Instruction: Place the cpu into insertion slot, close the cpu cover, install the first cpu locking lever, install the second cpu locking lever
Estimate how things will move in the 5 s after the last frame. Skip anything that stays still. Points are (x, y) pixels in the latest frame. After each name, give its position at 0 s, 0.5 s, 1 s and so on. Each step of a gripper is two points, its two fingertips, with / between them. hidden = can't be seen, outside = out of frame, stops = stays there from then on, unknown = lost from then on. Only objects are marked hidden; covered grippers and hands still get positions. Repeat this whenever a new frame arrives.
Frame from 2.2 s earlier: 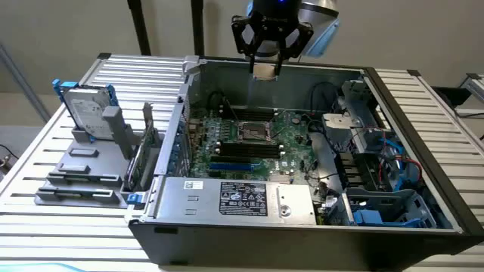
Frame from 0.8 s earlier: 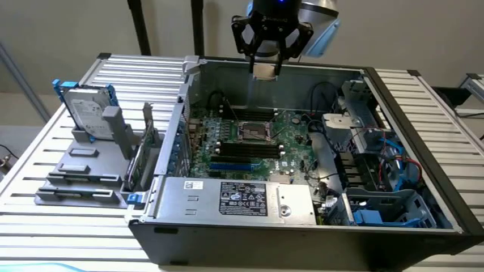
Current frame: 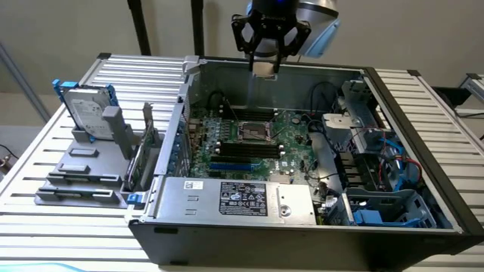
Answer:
square silver CPU: (263, 70) (264, 70) (264, 71) (264, 73) (264, 75) (264, 76) (263, 78) (263, 80) (263, 81) stops
gripper: (274, 71)/(252, 69) (274, 72)/(253, 71) (275, 75)/(254, 72) (275, 77)/(254, 73) (275, 79)/(254, 74) (275, 81)/(255, 75) (275, 83)/(256, 76) (275, 85)/(257, 77) (275, 87)/(258, 78) stops

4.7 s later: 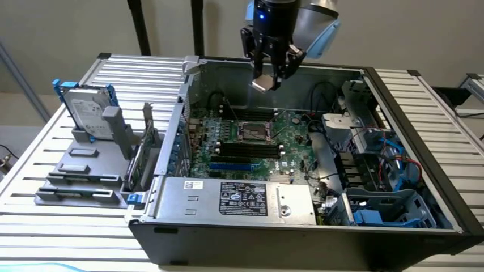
square silver CPU: (263, 83) (263, 84) (263, 86) (263, 87) (263, 88) (263, 89) (263, 91) (262, 92) (261, 93) stops
gripper: (275, 89)/(259, 80) (274, 91)/(260, 81) (274, 93)/(261, 82) (273, 94)/(262, 84) (273, 96)/(262, 85) (272, 98)/(263, 86) (271, 99)/(264, 87) (270, 101)/(265, 89) (269, 103)/(265, 90) (265, 104)/(263, 91) (263, 105)/(261, 93)

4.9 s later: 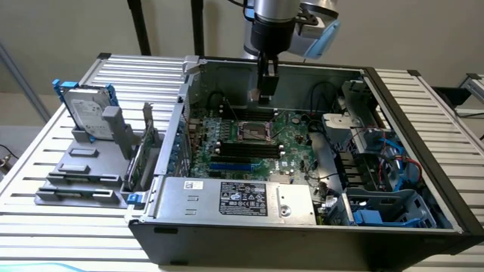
square silver CPU: (260, 95) (260, 98) (261, 101) (261, 104) (260, 108) (259, 111) (258, 114) (257, 116) (257, 119) (257, 122) (256, 124)
gripper: (263, 105)/(261, 93) (264, 108)/(262, 96) (264, 111)/(262, 99) (263, 115)/(262, 102) (263, 118)/(261, 106) (262, 121)/(261, 109) (261, 124)/(260, 112) (260, 127)/(259, 114) (260, 130)/(258, 117) (259, 133)/(258, 120) (259, 135)/(257, 123)

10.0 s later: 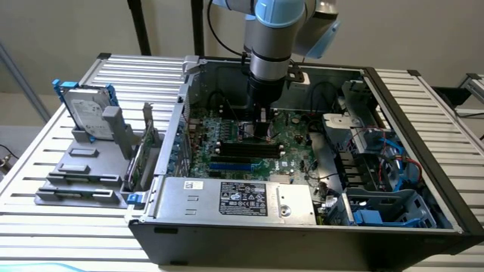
gripper: (257, 142)/(256, 127) (257, 141)/(256, 127) (257, 141)/(256, 126) (257, 141)/(256, 126) (257, 139)/(256, 124) (256, 136)/(255, 122) (250, 133)/(249, 124) (241, 129)/(241, 127) stops

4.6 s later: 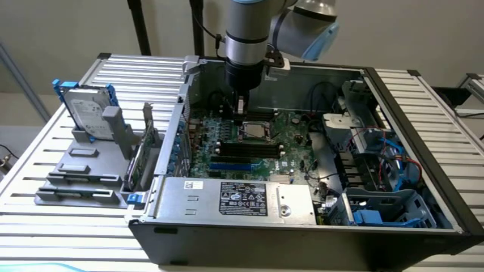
gripper: (238, 126)/(238, 126) (238, 126)/(238, 126) (240, 126)/(240, 126) (249, 125)/(249, 125) (258, 122)/(258, 122) (268, 118)/(268, 117) (278, 114)/(278, 114) (288, 114)/(288, 114) (297, 115)/(297, 115) (300, 118)/(300, 118) (298, 121)/(298, 121)

